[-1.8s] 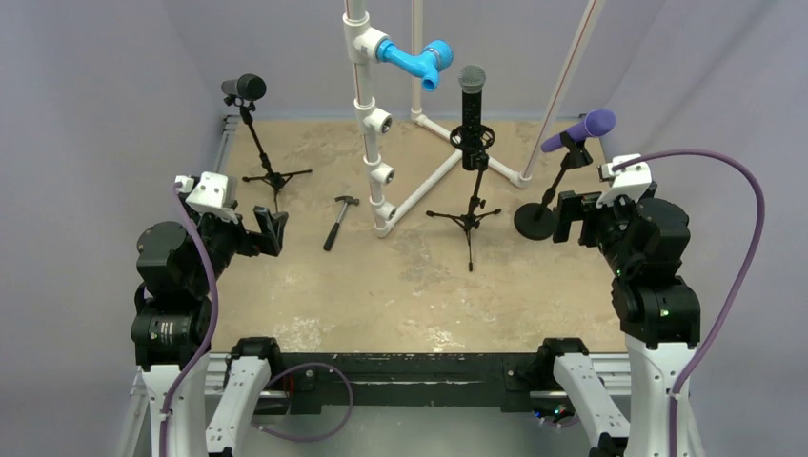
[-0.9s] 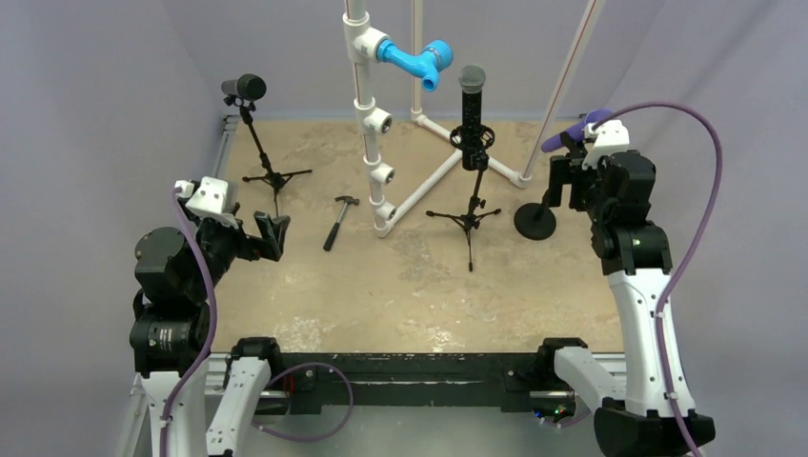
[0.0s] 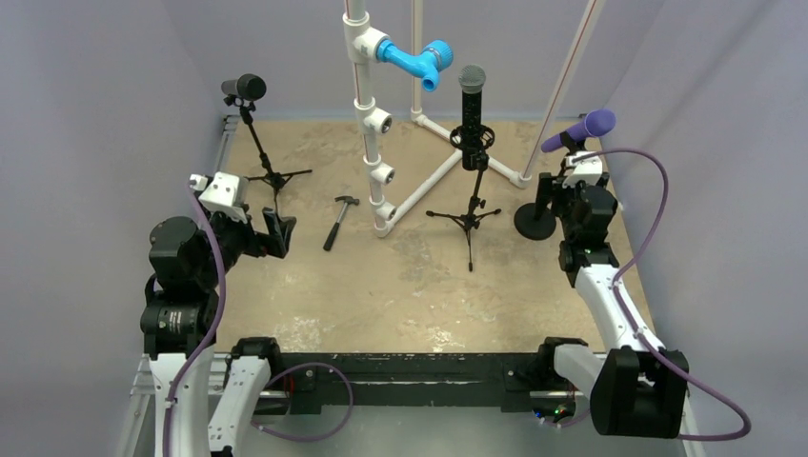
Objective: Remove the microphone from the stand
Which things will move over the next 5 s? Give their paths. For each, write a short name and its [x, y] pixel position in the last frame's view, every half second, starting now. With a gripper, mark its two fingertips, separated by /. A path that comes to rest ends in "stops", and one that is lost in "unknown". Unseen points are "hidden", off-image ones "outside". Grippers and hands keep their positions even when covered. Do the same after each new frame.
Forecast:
purple microphone: [581, 130] [581, 130] [581, 130] [579, 129] [570, 142] [557, 152] [545, 158] [535, 163] [495, 175] [449, 196] [430, 212]
black round-base microphone stand: [549, 196] [549, 196] [549, 196] [548, 196] [544, 206] [534, 221] [527, 232] [521, 241] [489, 252] [453, 260] [434, 263]
robot's left gripper: [249, 205]/[294, 217] [250, 205]/[295, 217] [251, 206]/[295, 217] [252, 205]/[296, 217] [258, 205]/[300, 218] [270, 203]/[309, 221] [277, 196]/[314, 216] [279, 193]/[316, 214] [310, 194]/[339, 224] [326, 196]/[348, 229] [330, 197]/[351, 234]
robot's right gripper: [543, 184]/[580, 184] [540, 177]/[568, 177] [542, 171]/[561, 171] [545, 171]/[553, 171] [542, 182]/[546, 181] [531, 198]/[535, 197] [515, 219]/[519, 217] [508, 218]/[511, 216] [472, 232]/[474, 228] [429, 238]/[430, 234] [411, 255]/[412, 251]

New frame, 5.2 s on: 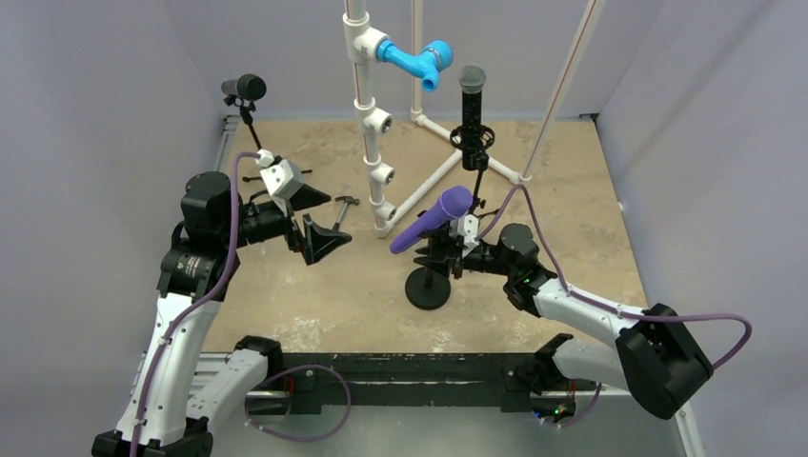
robot's left gripper: [331, 198]/[351, 235] [333, 198]/[352, 235] [336, 200]/[354, 239] [350, 201]/[366, 242] [391, 210]/[395, 254] [418, 218]/[418, 255] [422, 227]/[422, 247] stops
robot's right gripper: [413, 260]/[415, 251] [419, 262]/[426, 235] [441, 271]/[448, 242] [458, 263]/[466, 234] [460, 247]/[468, 218] [459, 254]/[464, 225] [454, 249]/[458, 219] [448, 243]/[451, 214] [447, 239]/[449, 219] [447, 237]/[448, 225] [449, 240]/[450, 226]

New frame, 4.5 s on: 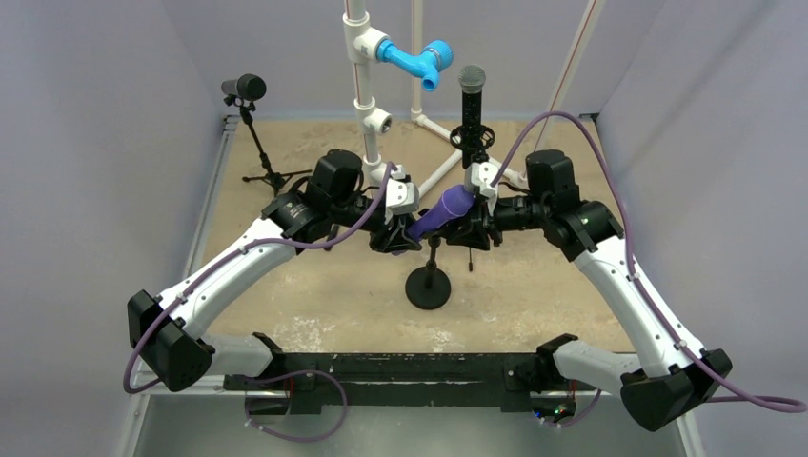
purple microphone: [436, 217] [433, 211] [429, 205] [425, 198] [428, 187] [434, 171] [439, 161] [442, 166] [448, 157] [482, 145] [533, 161]
robot's left gripper: [422, 232]/[422, 246] [422, 232]/[422, 246] [407, 219]/[409, 233] [401, 217]/[403, 231] [407, 205]/[408, 219] [424, 189]/[424, 201] [428, 191]/[428, 201] [434, 195]/[434, 205] [437, 189]/[437, 197] [425, 184]/[430, 217] [381, 180]/[398, 222]
robot's right gripper: [447, 237]/[448, 225] [449, 240]/[450, 226] [449, 240]/[450, 225] [449, 244]/[453, 216] [445, 240]/[452, 197] [427, 195]/[433, 163] [427, 166]/[427, 140] [427, 164]/[427, 144] [428, 159]/[428, 150] [456, 141]/[459, 132] [527, 146]/[542, 140]

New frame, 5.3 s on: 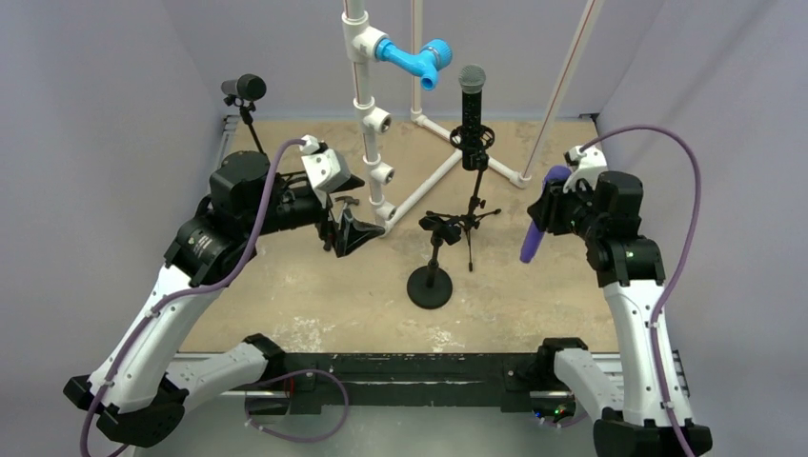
purple microphone: [545, 212] [534, 260] [528, 275] [518, 279] stops
black round-base microphone stand: [433, 263] [433, 263] [433, 263] [433, 263] [433, 263] [433, 263] [433, 263] [433, 263] [433, 263] [431, 255] [425, 228]
robot's left gripper: [364, 183]/[384, 228] [358, 187]/[379, 232] [357, 186]/[378, 230] [350, 182]/[374, 221] [350, 183]/[373, 222] [360, 198]/[378, 237] [399, 224]/[407, 263] [424, 231]/[428, 265] [443, 240]/[444, 263] [446, 246]/[446, 249] [435, 212]/[435, 216]
robot's right gripper: [532, 208]/[546, 206] [523, 251]/[535, 250] [517, 269]/[529, 269] [509, 276]/[520, 276] [507, 276]/[521, 276] [501, 265]/[526, 265] [507, 227]/[534, 219] [498, 225]/[522, 209] [494, 227]/[516, 211] [489, 232]/[508, 214] [465, 238]/[471, 211]

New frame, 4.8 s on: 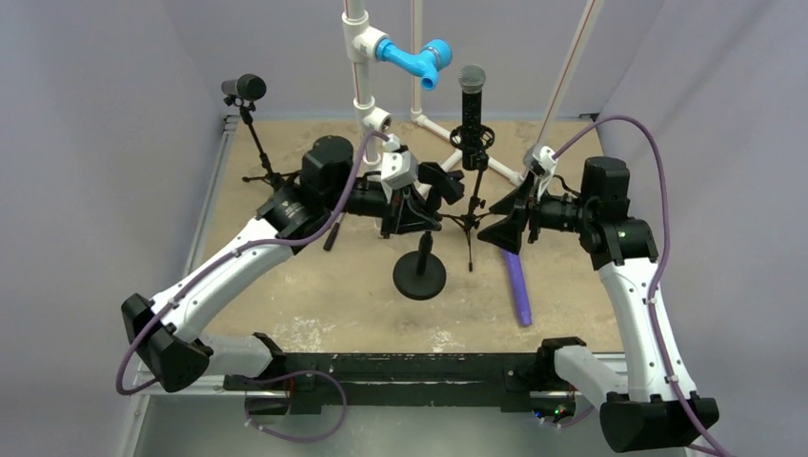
black round-base microphone stand: [427, 237] [423, 210] [420, 187] [422, 186] [423, 189] [423, 186] [418, 182] [419, 179] [429, 178] [426, 180] [422, 178]
robot's left gripper: [442, 221]/[442, 225] [429, 189]/[430, 193] [430, 156]/[430, 158] [420, 162]/[421, 171] [419, 185]/[416, 215] [436, 197]/[435, 203] [424, 179]/[430, 184] [409, 176]/[409, 215] [435, 180]/[426, 207] [438, 186]/[429, 206] [435, 181]/[435, 187]
robot's right gripper: [478, 234]/[489, 210] [446, 227]/[446, 199] [420, 235]/[417, 213] [420, 237]/[419, 233] [426, 238]/[424, 233] [423, 236]/[422, 231] [420, 221]/[421, 215] [422, 231]/[420, 225] [427, 238]/[424, 232] [426, 240]/[423, 234] [423, 227]/[421, 221]

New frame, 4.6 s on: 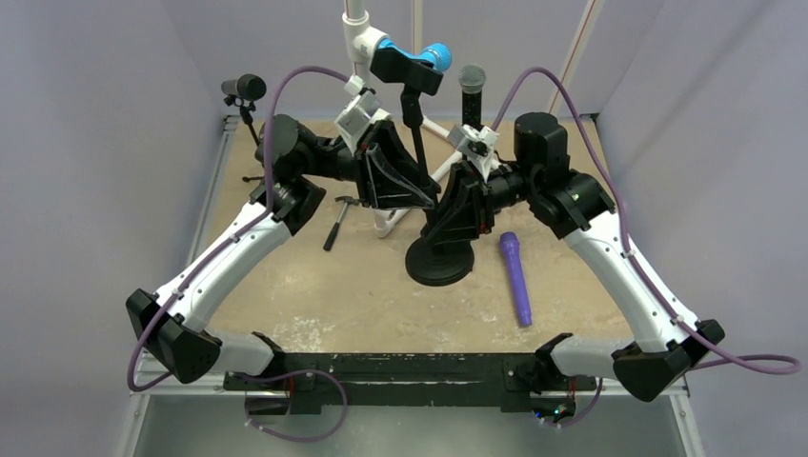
black round-base microphone stand: [425, 181] [421, 177] [417, 174] [413, 181] [412, 177] [411, 166] [408, 175] [407, 183] [409, 168] [411, 168] [417, 189]
robot's left gripper: [440, 190]/[436, 200] [424, 173]/[426, 178] [400, 163]/[413, 192] [422, 177]/[416, 212] [424, 195]/[421, 205] [416, 167]/[419, 171] [406, 161]/[409, 201] [424, 188]/[422, 200] [424, 171]/[427, 176] [422, 168]/[434, 187] [385, 146]/[395, 195]
robot's right gripper: [425, 238]/[422, 232] [422, 218]/[422, 212] [422, 212]/[422, 206] [418, 242]/[416, 236] [415, 237]/[412, 231] [412, 209]/[413, 203] [412, 226]/[411, 220] [410, 237]/[408, 232] [415, 218]/[415, 212] [421, 212]/[421, 205] [424, 236]/[423, 229]

